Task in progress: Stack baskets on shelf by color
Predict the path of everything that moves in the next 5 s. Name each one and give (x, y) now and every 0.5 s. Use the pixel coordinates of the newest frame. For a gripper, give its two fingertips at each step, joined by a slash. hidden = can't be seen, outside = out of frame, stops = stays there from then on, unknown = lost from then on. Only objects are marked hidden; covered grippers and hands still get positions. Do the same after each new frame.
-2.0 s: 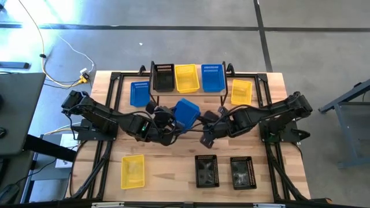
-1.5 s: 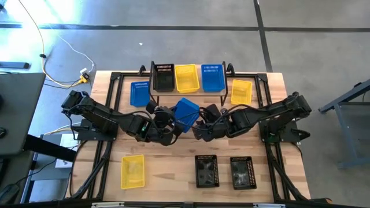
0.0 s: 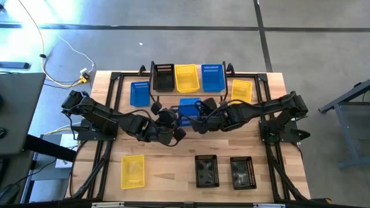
blue plastic basket: (190, 112) (193, 101) (203, 83) (212, 70) (213, 70) (213, 70) (213, 71) (216, 73) (222, 74) (219, 75) (218, 75)
robot's right gripper: (200, 111)/(200, 111) (204, 96)/(205, 96) (213, 78)/(213, 78) (222, 65)/(222, 65) (222, 68)/(222, 68) (223, 68)/(223, 68) (221, 69)/(221, 69) (220, 71)/(220, 71) (234, 73)/(234, 73) (229, 73)/(229, 73) (226, 73)/(226, 73)

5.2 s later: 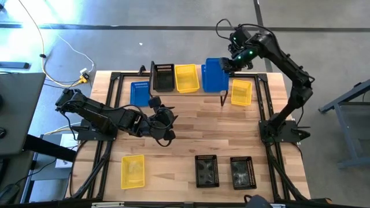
robot's left gripper: (175, 108)/(178, 115) (175, 108)/(178, 115) (175, 107)/(178, 114) (175, 107)/(178, 114) (175, 107)/(178, 114) (175, 107)/(178, 114) (174, 107)/(177, 114) (165, 105)/(169, 112) stops
robot's right gripper: (225, 73)/(225, 73) (224, 73)/(224, 73) (223, 72)/(225, 72) (234, 73)/(236, 71) (230, 79)/(232, 78) (227, 82)/(229, 81) (232, 77)/(234, 75) (244, 65)/(247, 64) (249, 77)/(251, 76) (246, 82)/(249, 82) (246, 88)/(248, 88)

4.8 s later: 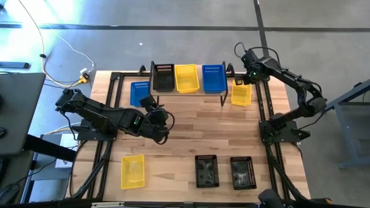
robot's right gripper: (246, 83)/(248, 83) (248, 94)/(250, 93) (247, 99)/(249, 98) (246, 100)/(248, 100) (247, 96)/(250, 96) (250, 96)/(252, 96) stops

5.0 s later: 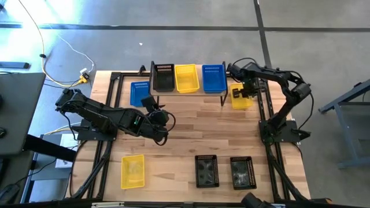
yellow plastic basket: (242, 96) (243, 93) (245, 89) (250, 80) (250, 72) (239, 77) (221, 93) (203, 110) (191, 115) (184, 118) (181, 119)
robot's left gripper: (165, 106)/(168, 113) (165, 106)/(168, 113) (165, 106)/(168, 113) (165, 106)/(168, 113) (165, 106)/(168, 113) (165, 107)/(168, 114) (166, 116)/(167, 123) (165, 130)/(166, 138) (166, 136)/(167, 144) (171, 141)/(170, 147) (176, 140)/(175, 146)
robot's right gripper: (249, 99)/(252, 98) (252, 99)/(252, 99) (253, 93)/(253, 93) (260, 84)/(260, 84) (258, 72)/(258, 72) (247, 77)/(247, 77) (229, 94)/(229, 94) (211, 110)/(211, 110) (197, 117)/(197, 117) (192, 120)/(192, 120) (188, 121)/(188, 121)

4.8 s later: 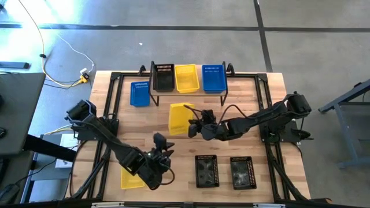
yellow plastic basket: (182, 118) (180, 120) (177, 121) (176, 123) (175, 123) (177, 119) (185, 99) (187, 81) (186, 75) stops
robot's left gripper: (175, 144)/(174, 150) (177, 136)/(177, 142) (176, 129)/(176, 135) (175, 131)/(175, 134) (175, 137)/(175, 137) (175, 136)/(175, 136) (184, 120)/(184, 120) (189, 90)/(189, 90) (188, 84)/(188, 84) (188, 85)/(188, 85) (189, 89)/(189, 89)
robot's right gripper: (189, 121)/(189, 121) (188, 121)/(188, 121) (186, 125)/(186, 125) (185, 128)/(185, 128) (184, 128)/(185, 127) (187, 126)/(189, 121) (195, 121)/(197, 116) (197, 122)/(199, 117) (197, 122)/(199, 117) (197, 121)/(199, 115) (197, 118)/(199, 113)

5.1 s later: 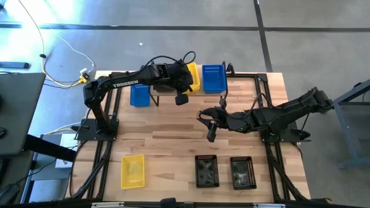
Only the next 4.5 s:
robot's left gripper: (189, 89)/(189, 89) (189, 86)/(189, 87) (187, 82)/(188, 86) (186, 89)/(186, 94) (186, 114)/(185, 119) (183, 135)/(181, 140) (176, 149)/(174, 155) (177, 158)/(175, 163) stops
robot's right gripper: (197, 118)/(199, 113) (197, 119)/(199, 113) (197, 118)/(199, 112) (197, 120)/(200, 115) (207, 134)/(210, 130) (214, 151)/(217, 149) (216, 166)/(219, 163) (216, 168)/(220, 165) (214, 165)/(214, 164) (201, 159)/(201, 159)

